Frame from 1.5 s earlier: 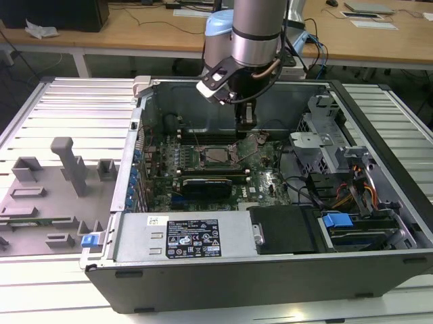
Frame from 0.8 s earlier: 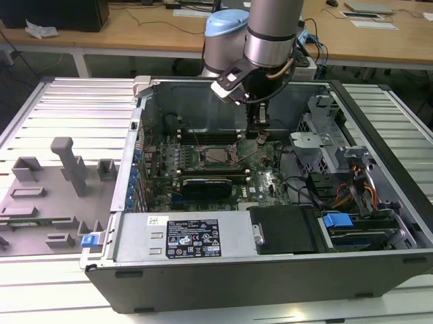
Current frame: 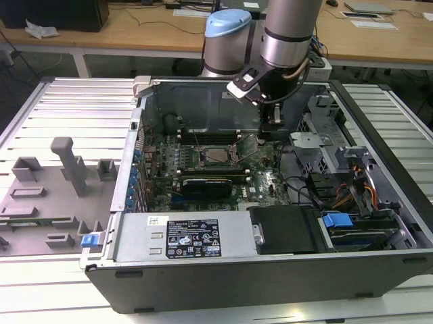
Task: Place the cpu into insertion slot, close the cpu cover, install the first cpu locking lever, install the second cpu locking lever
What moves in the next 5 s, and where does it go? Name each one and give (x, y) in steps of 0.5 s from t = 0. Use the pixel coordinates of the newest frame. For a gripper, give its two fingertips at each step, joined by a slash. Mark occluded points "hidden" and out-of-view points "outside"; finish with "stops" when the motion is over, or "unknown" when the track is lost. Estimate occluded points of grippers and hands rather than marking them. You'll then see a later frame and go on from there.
metal cpu cover: (245, 148) (245, 148) (245, 148) (245, 148) (245, 148) (242, 148) (239, 147) (237, 146) (236, 146) (234, 146) (231, 148)
gripper: (264, 138)/(264, 138) (265, 138)/(265, 138) (265, 142)/(265, 141) (264, 145)/(264, 145) (264, 145)/(264, 145) (260, 145)/(260, 145) (252, 145)/(252, 145) (250, 145)/(250, 145) (248, 145)/(248, 145) (244, 145)/(244, 145) (242, 145)/(242, 145)

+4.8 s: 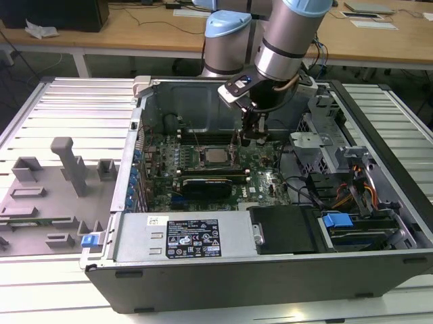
metal cpu cover: (233, 146) (228, 149) (224, 152) (219, 155) stops
gripper: (243, 145)/(243, 145) (240, 145)/(240, 145) (237, 145)/(237, 145) (234, 145)/(234, 145) (232, 145)/(232, 145) (231, 146)/(231, 146) (227, 146)/(227, 146) (223, 149)/(223, 148) (220, 150)/(220, 150) stops

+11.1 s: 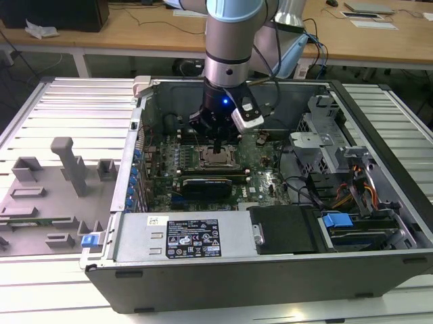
gripper: (217, 151)/(217, 151) (220, 152)/(220, 152) (218, 154)/(217, 154) (210, 155)/(210, 155) stops

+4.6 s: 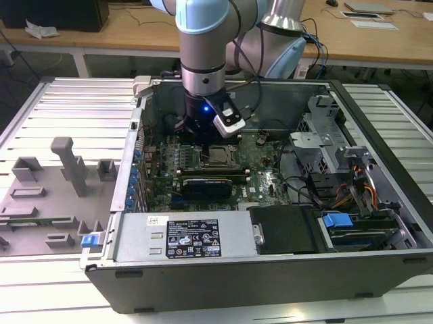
gripper: (206, 156)/(206, 156) (207, 156)/(207, 156) (208, 154)/(207, 154) (208, 152)/(208, 152) (214, 152)/(214, 152) (219, 152)/(218, 152) (219, 148)/(219, 148) stops

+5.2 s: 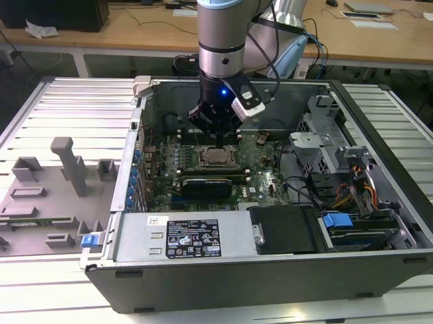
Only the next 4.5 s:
gripper: (219, 145)/(219, 145) (218, 145)/(218, 145) (213, 145)/(213, 145) (209, 145)/(209, 145) (204, 145)/(204, 145) (202, 145)/(202, 145) (203, 143)/(202, 143) (203, 140)/(202, 141) (200, 140)/(199, 141) (194, 141)/(194, 141)

